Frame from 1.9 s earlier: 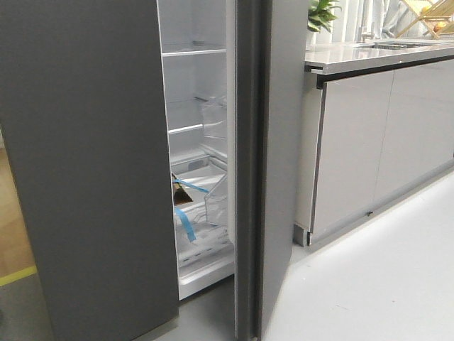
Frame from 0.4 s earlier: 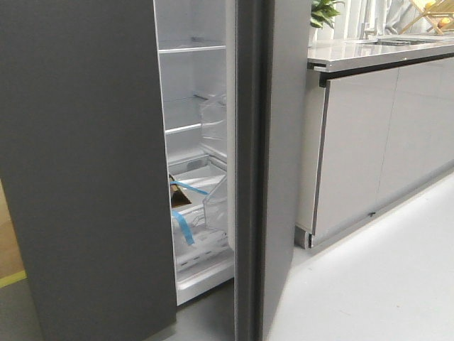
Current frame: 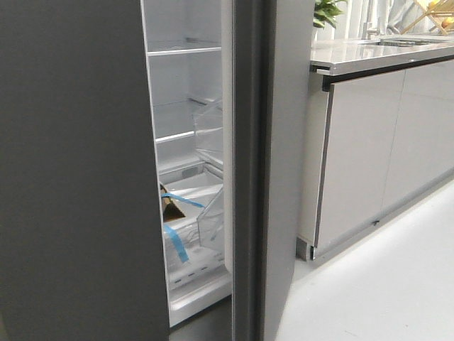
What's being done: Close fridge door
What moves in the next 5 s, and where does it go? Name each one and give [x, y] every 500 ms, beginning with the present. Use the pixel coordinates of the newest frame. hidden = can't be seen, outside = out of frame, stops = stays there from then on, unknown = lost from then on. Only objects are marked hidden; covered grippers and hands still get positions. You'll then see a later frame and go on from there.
dark gray fridge door: [265, 166] [274, 169] [281, 170] [282, 170] [285, 170] [291, 170] stops

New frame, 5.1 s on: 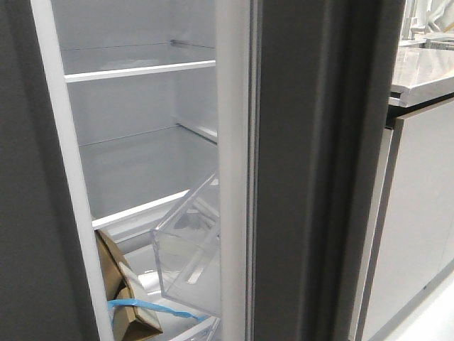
dark gray fridge door: [292, 170] [292, 170] [292, 170] [264, 170] [231, 170] [213, 170] stops

